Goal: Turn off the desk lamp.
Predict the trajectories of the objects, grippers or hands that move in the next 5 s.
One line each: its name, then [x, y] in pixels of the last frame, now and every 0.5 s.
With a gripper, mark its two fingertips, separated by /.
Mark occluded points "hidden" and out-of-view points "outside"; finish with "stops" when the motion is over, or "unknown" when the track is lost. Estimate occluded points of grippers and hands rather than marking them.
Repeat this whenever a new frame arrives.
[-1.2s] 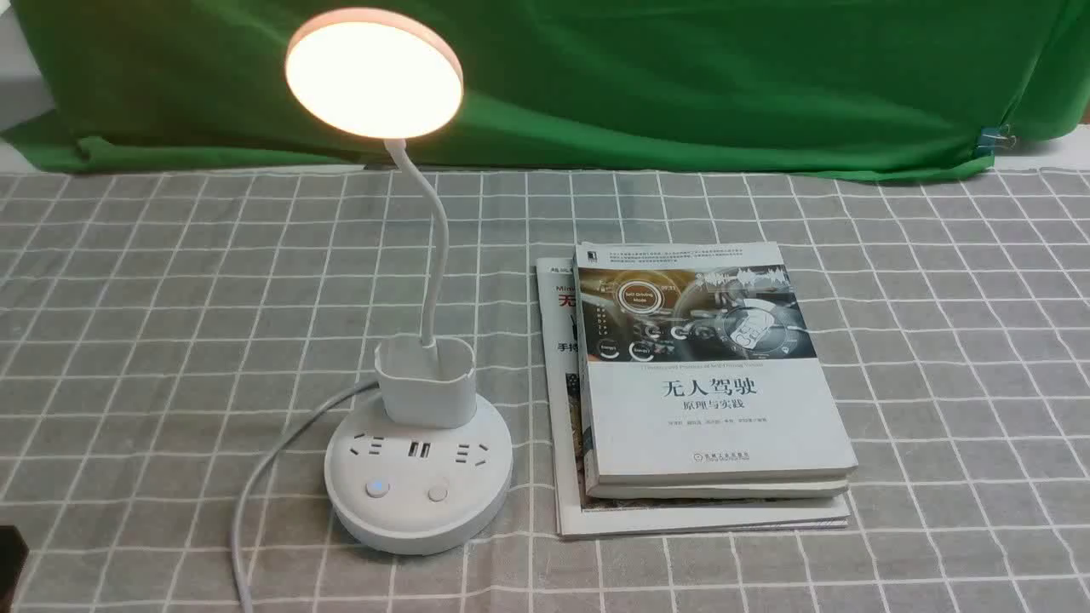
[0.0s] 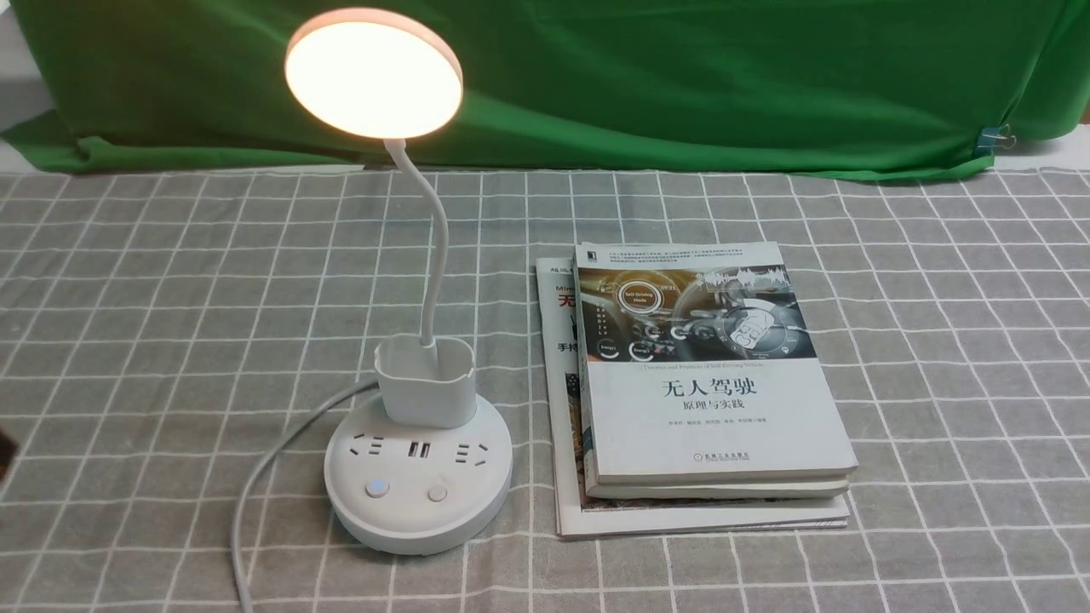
robot's left gripper: outside [176, 505]/[176, 505] [407, 512]/[407, 512] [469, 485]/[469, 485] [443, 481]/[443, 481] [446, 497]/[446, 497] [446, 479]/[446, 479] [446, 484]/[446, 484] [441, 495]/[441, 495] [429, 456]/[429, 456] [333, 450]/[333, 450]

